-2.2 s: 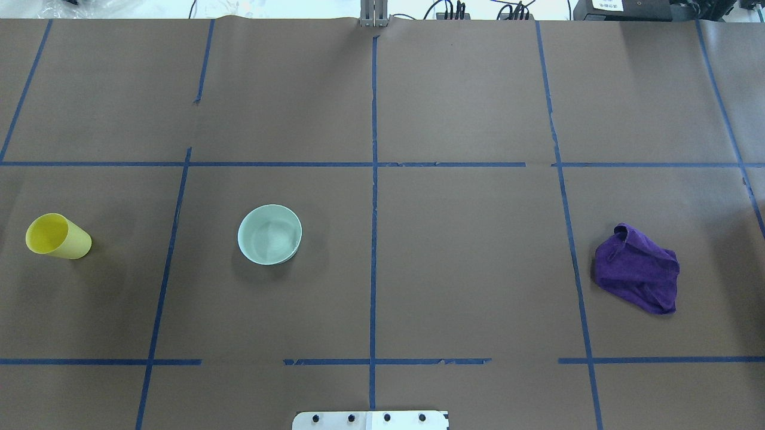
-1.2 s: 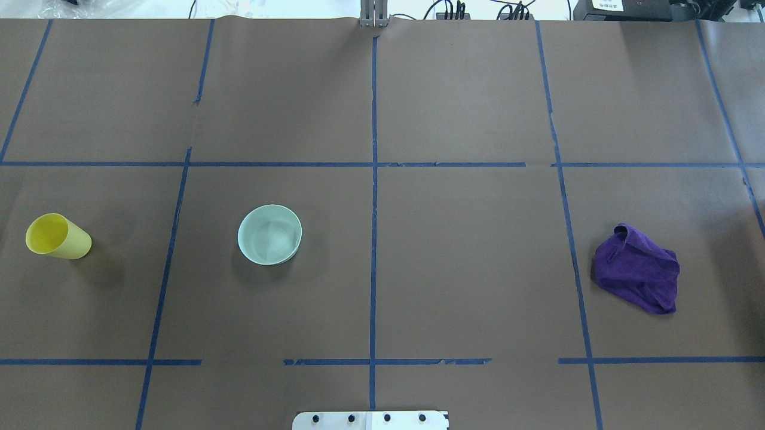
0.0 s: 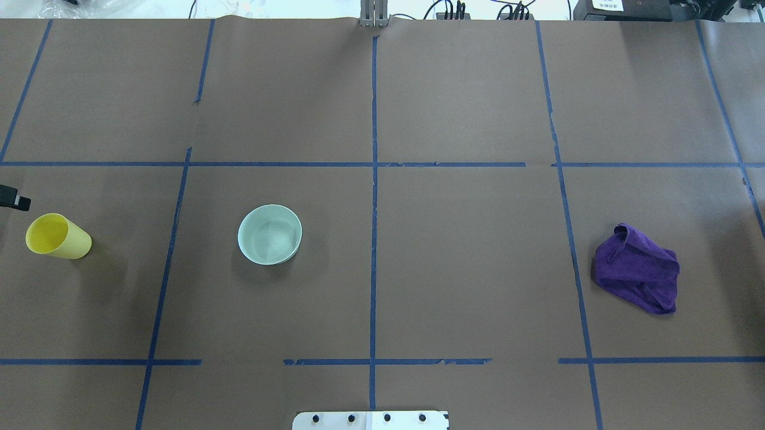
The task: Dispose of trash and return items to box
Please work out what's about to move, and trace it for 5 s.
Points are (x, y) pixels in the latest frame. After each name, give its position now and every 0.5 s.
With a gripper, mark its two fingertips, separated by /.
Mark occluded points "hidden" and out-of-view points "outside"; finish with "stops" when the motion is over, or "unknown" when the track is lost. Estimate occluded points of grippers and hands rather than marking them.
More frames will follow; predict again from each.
yellow plastic cup: (57, 237) (57, 237) (57, 237) (61, 233) (53, 219) (36, 200) (17, 181) hidden hidden hidden hidden
robot's left gripper: outside/(29, 205) (8, 225)/(50, 228) (19, 233)/(57, 236) (45, 232)/(53, 232) (40, 223)/(42, 223) (25, 204)/(27, 204) (3, 184)/(4, 184) outside outside outside outside
robot's right gripper: outside outside outside outside outside (746, 170)/outside (667, 198)/(713, 202) (624, 226)/(667, 224) (610, 234)/(649, 231) (627, 236)/(634, 236) (636, 236)/(639, 235)

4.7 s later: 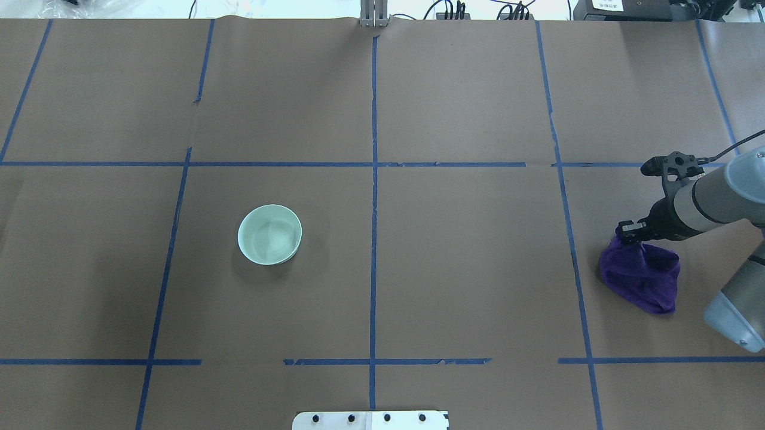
purple cloth: (641, 274) (644, 262) (660, 228) (686, 205) (709, 192) (719, 184) (723, 179) (727, 177) (751, 185) hidden hidden
robot's left gripper: outside outside outside outside outside outside outside outside outside outside (23, 128)/(72, 125)
robot's right gripper: (631, 236)/(633, 236) (639, 231)/(642, 231) (670, 199)/(672, 199) (704, 179)/(707, 180) (743, 163)/(746, 164) (760, 155)/(763, 156) outside outside outside outside outside

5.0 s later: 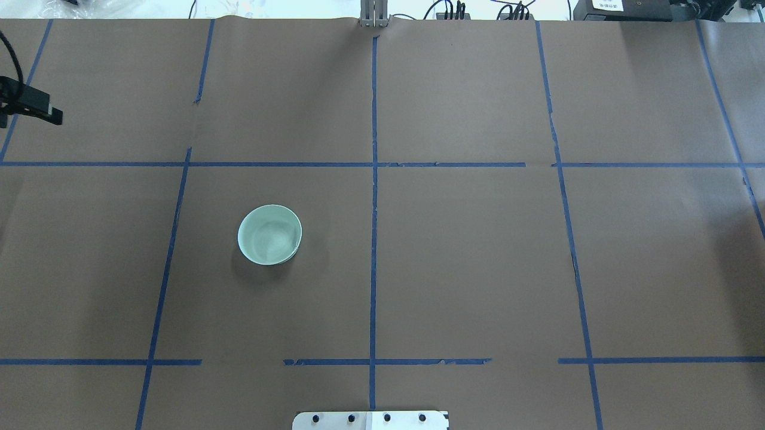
pale green bowl: (269, 234) (269, 234) (269, 234) (270, 234) (270, 234) (266, 238) (213, 198) (109, 162) hidden hidden hidden
robot's left gripper: (12, 123)/(62, 121) (123, 170)/(169, 164) (175, 213)/(220, 206) (219, 244)/(260, 236) (232, 247)/(258, 242) (243, 245)/(245, 245) (190, 204)/(191, 204) (81, 157)/(82, 157) outside outside outside

